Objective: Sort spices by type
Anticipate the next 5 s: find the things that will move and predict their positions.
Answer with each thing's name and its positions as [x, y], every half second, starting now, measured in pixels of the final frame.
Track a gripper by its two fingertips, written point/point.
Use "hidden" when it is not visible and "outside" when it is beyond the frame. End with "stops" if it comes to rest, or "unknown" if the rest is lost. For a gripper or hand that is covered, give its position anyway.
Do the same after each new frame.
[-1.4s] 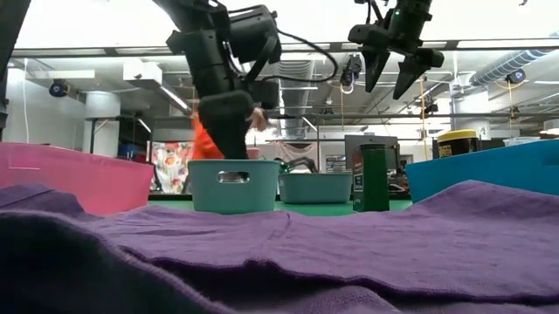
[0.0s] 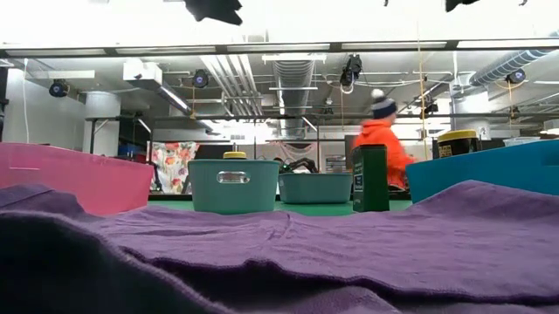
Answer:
orange spice jar with black lid: hidden hidden hidden hidden hidden hidden [415, 51] [385, 86] [348, 129] [332, 156] [331, 169]
robot's left gripper: [240, 20]/[239, 8] [224, 10]/[226, 5] [224, 5]/[225, 0] [225, 8]/[227, 4] [225, 8]/[227, 4] [225, 8]/[227, 4] [227, 5]/outside [229, 8]/outside [231, 27]/[233, 18] [210, 12]/[216, 5] [202, 4]/outside
robot's right gripper: outside/[450, 7] outside outside outside outside outside [444, 19]/[466, 32] [334, 84]/[347, 91] [326, 129]/[338, 132] [329, 147]/[340, 149] [329, 163]/[340, 164]

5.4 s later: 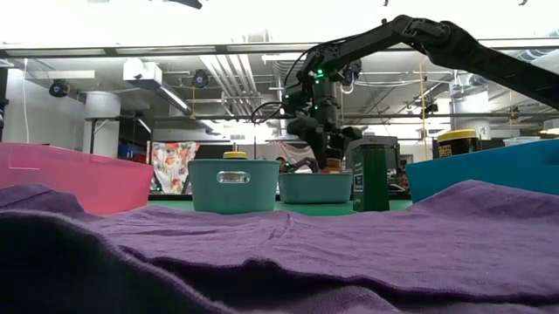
robot's left gripper: [202, 5]/outside [201, 5]/outside [201, 6]/outside [190, 21]/[191, 8] [181, 8]/outside outside outside outside outside outside outside
robot's right gripper: [326, 164]/[338, 165] [323, 165]/[339, 166] [323, 145]/[342, 148] [323, 57]/[341, 67] [334, 5]/[341, 15] outside outside/[377, 15] outside/[361, 17] [344, 8]/[355, 31] stops

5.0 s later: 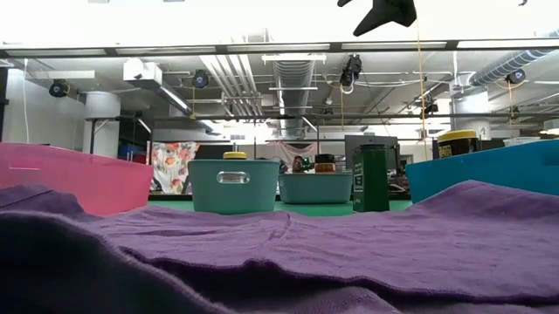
spice jar with purple label: hidden hidden hidden hidden hidden hidden [202, 34] [249, 33] [271, 76] [290, 111] [301, 121]
robot's left gripper: outside outside outside outside outside outside [169, 10]/outside [244, 19]/[255, 6] [266, 55]/[272, 48] [285, 103]/[292, 99] [298, 104]/[305, 101]
robot's right gripper: [342, 9]/[356, 34] [342, 9]/[356, 34] [342, 9]/[357, 34] [342, 9]/[356, 34] [342, 10]/[356, 34] [344, 11]/[358, 35] [359, 13]/[365, 25] [382, 6]/[382, 6] [378, 25]/[378, 25] [381, 45]/[381, 45] [386, 49]/[386, 49]

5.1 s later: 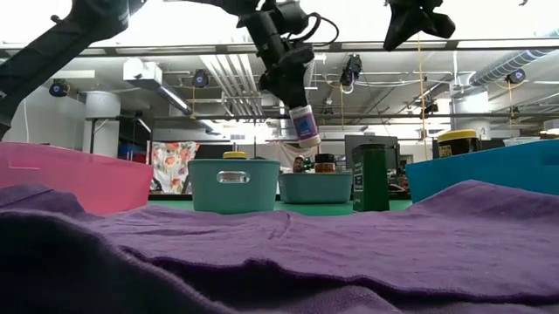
spice jar with purple label: [302, 120] [293, 154] [293, 167] [293, 168] [293, 170] [293, 172] stops
robot's left gripper: [297, 106]/[304, 103] [290, 136]/[296, 134] [290, 149]/[295, 147] [289, 153]/[293, 152] [289, 153]/[294, 152] [290, 153]/[295, 151] [288, 151]/[295, 148] [269, 98]/[281, 92] [253, 9]/outside outside outside
robot's right gripper: [386, 50]/[386, 50] [387, 51]/[387, 51] [390, 53]/[390, 53] [390, 53]/[390, 53] [390, 53]/[390, 53] [390, 53]/[390, 53] [390, 53]/[390, 53] [388, 52]/[388, 52] [371, 70]/[371, 70] [387, 58]/[387, 58] [384, 82]/[397, 89]

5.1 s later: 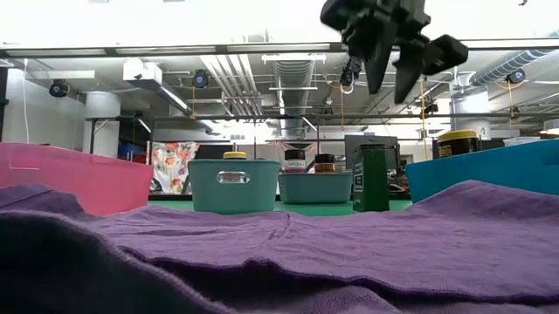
dark green spice tin: [370, 178] [370, 178] [369, 178] [341, 49] [304, 5] [289, 0] [277, 0] [268, 0] hidden hidden hidden
robot's left gripper: outside outside outside outside outside [278, 7]/outside [276, 5]/outside outside outside outside outside
robot's right gripper: [380, 93]/[399, 101] [360, 140]/[398, 147] [368, 176]/[382, 177] [343, 47]/[347, 56] [306, 2]/[305, 11] outside/[293, 0] outside outside outside outside outside

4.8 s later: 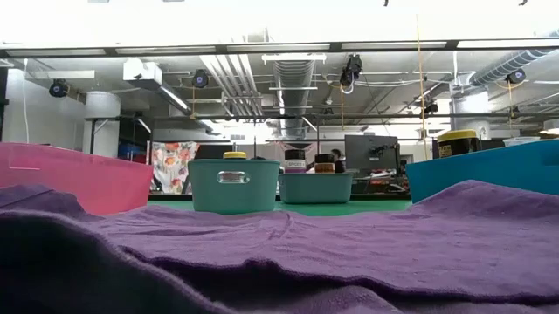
dark green spice tin: hidden hidden [317, 0] [317, 0] [314, 0] [254, 16] [167, 49] [118, 108] [91, 158] [96, 180] [100, 181]
robot's left gripper: outside outside outside outside outside outside [151, 33]/[155, 27] [80, 96]/[92, 97] [78, 141]/[92, 142] [87, 164]/[101, 166] [94, 167]/[113, 169]
robot's right gripper: outside outside outside outside outside outside outside outside outside/[296, 8] stops

